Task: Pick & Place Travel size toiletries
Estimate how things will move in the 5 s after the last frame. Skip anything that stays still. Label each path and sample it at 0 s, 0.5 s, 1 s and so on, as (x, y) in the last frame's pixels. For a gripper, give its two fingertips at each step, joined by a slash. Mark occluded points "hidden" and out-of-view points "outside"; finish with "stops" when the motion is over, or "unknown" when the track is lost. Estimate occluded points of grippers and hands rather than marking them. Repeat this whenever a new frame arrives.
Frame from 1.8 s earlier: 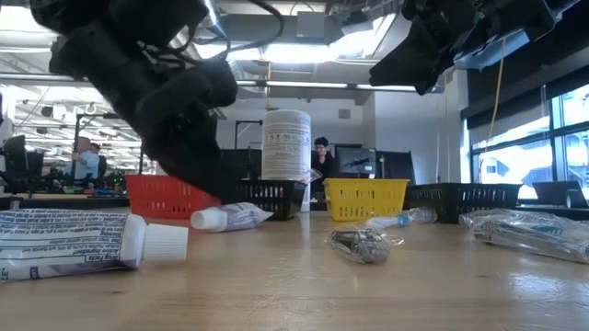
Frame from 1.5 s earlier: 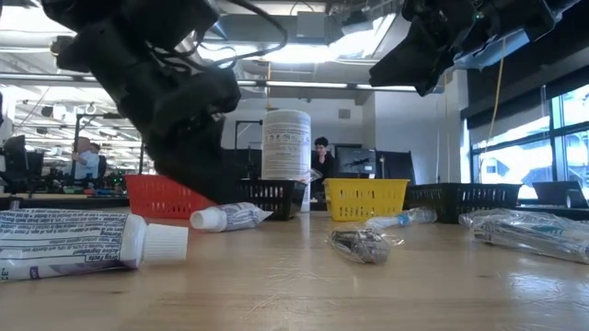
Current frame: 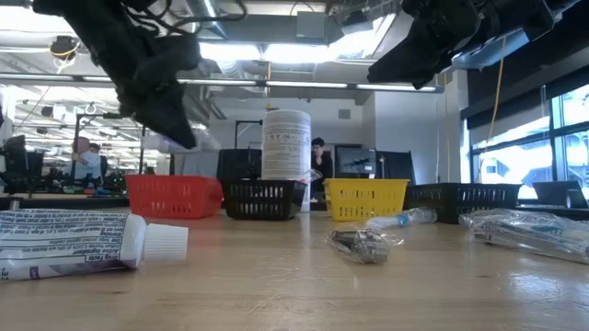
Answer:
white and purple toothpaste tube: (182, 141) (178, 164) hidden hidden hidden hidden hidden hidden hidden hidden hidden
wrapped blue and white toothbrush: (401, 219) (401, 219) (401, 219) (401, 219) (401, 219) (401, 219) (401, 219) (401, 219) (409, 220) (382, 212) (344, 195)
robot's left gripper: (190, 148)/(193, 148) (193, 158)/(196, 158) (181, 187)/(186, 190) (210, 152)/(215, 153) (214, 141)/(216, 140) (221, 111)/(222, 104) (235, 113)/(239, 107) (238, 120)/(242, 116) (230, 130)/(233, 128) (232, 129)/(235, 126) (267, 113)/(267, 106)
robot's right gripper: (369, 72)/(368, 79) (366, 79)/(368, 86) (358, 110)/(360, 118) (353, 104)/(356, 114) (357, 99)/(356, 112) (381, 123)/(369, 135) (388, 176)/(368, 173) (394, 222)/(373, 216) (387, 220)/(382, 219) (357, 205)/(357, 205) (316, 178)/(316, 178)

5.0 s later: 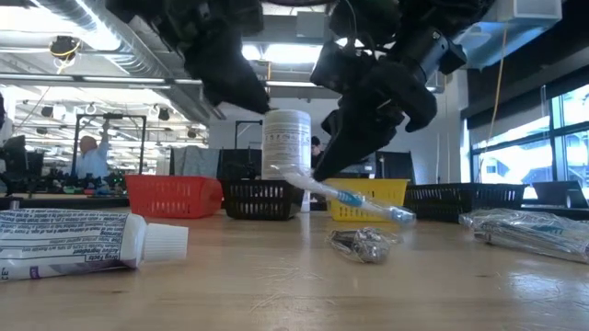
wrapped blue and white toothbrush: (344, 195) (344, 193) (340, 191) (336, 189) (336, 190) (338, 190) (307, 167) (267, 139) (266, 150) (271, 170) (273, 181)
robot's left gripper: (267, 113)/(267, 106) (283, 146)/(283, 140) (298, 153)/(297, 142) (291, 178)/(293, 159) (295, 189)/(296, 176) (295, 182)/(295, 179) (281, 141)/(281, 139) (232, 117)/(233, 117) (240, 152)/(242, 152) (248, 175)/(253, 174) (254, 173)/(263, 171)
robot's right gripper: (316, 178)/(316, 178) (314, 172)/(314, 172) (311, 170)/(311, 170) (309, 169)/(309, 169) (306, 166)/(306, 166) (301, 162)/(301, 162) (326, 97)/(324, 100) (346, 77)/(345, 81) (345, 86)/(344, 89) stops

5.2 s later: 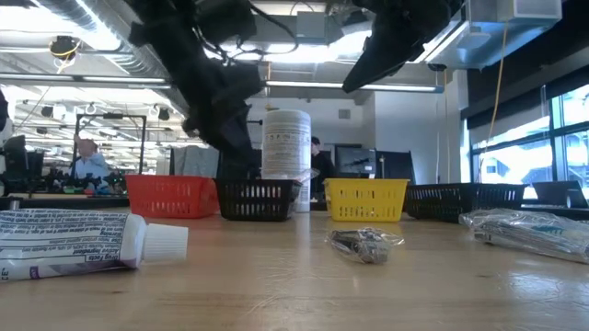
wrapped metal nail clipper: (532, 239) (532, 239) (532, 239) (532, 239) (532, 239) (518, 231) (420, 206) (357, 147) hidden hidden hidden
robot's left gripper: (244, 163)/(251, 162) (207, 87)/(208, 81) (196, 98)/(192, 91) (196, 98)/(193, 91) (208, 83)/(205, 75) (209, 82)/(206, 75) (209, 83)/(206, 75) (205, 86)/(202, 78) (203, 88)/(200, 80) stops
robot's right gripper: (347, 86)/(345, 91) (361, 92)/(357, 102) (393, 119)/(398, 146) (522, 190)/(540, 207) (515, 241)/(534, 247) (510, 243)/(517, 245) (396, 203)/(399, 206) (360, 152)/(363, 151) (357, 182)/(360, 181) (360, 190)/(367, 189) (355, 169)/(363, 169)

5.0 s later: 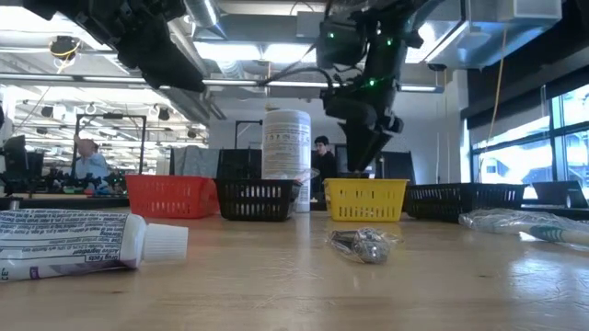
robot's left gripper: (204, 89)/(202, 82) (200, 95)/(197, 89) (194, 94)/(190, 87) (131, 98)/(121, 78) (19, 160)/(8, 146) outside outside outside outside outside (120, 139)/(119, 138)
robot's right gripper: (352, 171)/(361, 170) (384, 161)/(391, 161) (411, 152)/(420, 154) (369, 136)/(379, 143) (357, 134)/(365, 139) (333, 126)/(339, 130) (313, 122)/(321, 127) (304, 118)/(312, 122) (304, 117)/(312, 122) (304, 118)/(311, 122) (336, 24)/(340, 31)

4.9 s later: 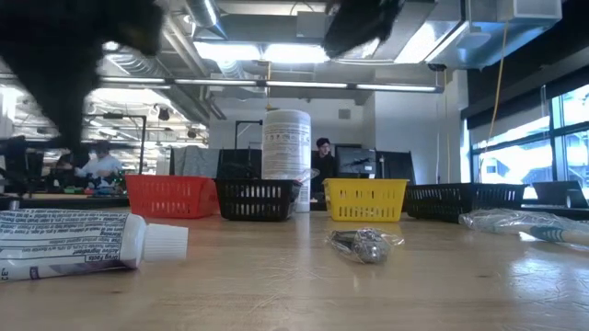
dark blue disposable razor: (63, 147) (180, 121) (226, 115) (241, 113) (244, 111) (244, 110) (249, 120) (287, 118) (388, 120) (450, 146) (456, 172)
robot's left gripper: (75, 159)/(73, 158) (198, 125)/(197, 125) (247, 115)/(246, 114) (255, 113)/(254, 113) (262, 109)/(261, 108) stops
robot's right gripper: (325, 48)/(329, 55) (329, 79)/(330, 86) (281, 98)/(285, 105) (276, 101)/(280, 107) (271, 92)/(275, 97) (272, 93)/(273, 95) (273, 96)/(274, 97) (302, 106)/(303, 108) (409, 93)/(410, 93) (463, 118)/(465, 118) (462, 156)/(466, 156)

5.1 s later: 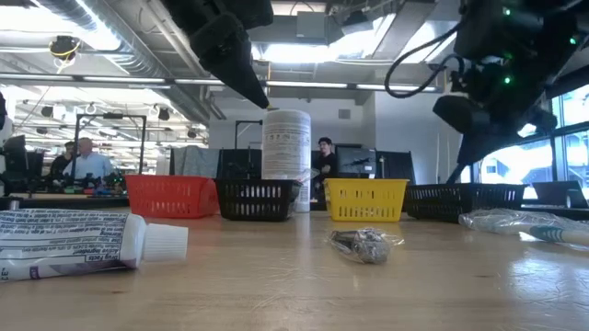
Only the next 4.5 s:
white and purple toothpaste tube: (83, 244) (83, 244) (83, 244) (83, 244) (83, 244) (83, 244) (83, 244) (85, 238) (116, 147) (186, 118)
robot's left gripper: (266, 107)/(266, 107) (266, 107)/(266, 107) (265, 107)/(265, 106) (247, 104)/(245, 101) (219, 85)/(214, 77) (171, 97)/(152, 78) (129, 211)/(96, 206) (108, 271)/(80, 280) (167, 160)/(163, 155) (196, 127)/(201, 127)
robot's right gripper: (460, 164)/(464, 164) (460, 177)/(472, 175) (419, 121)/(430, 126) (419, 109)/(428, 117) (416, 102)/(424, 113) (402, 91)/(408, 102) (385, 73)/(391, 87) (383, 70)/(388, 83) (383, 71)/(388, 83) (369, 97)/(376, 107)

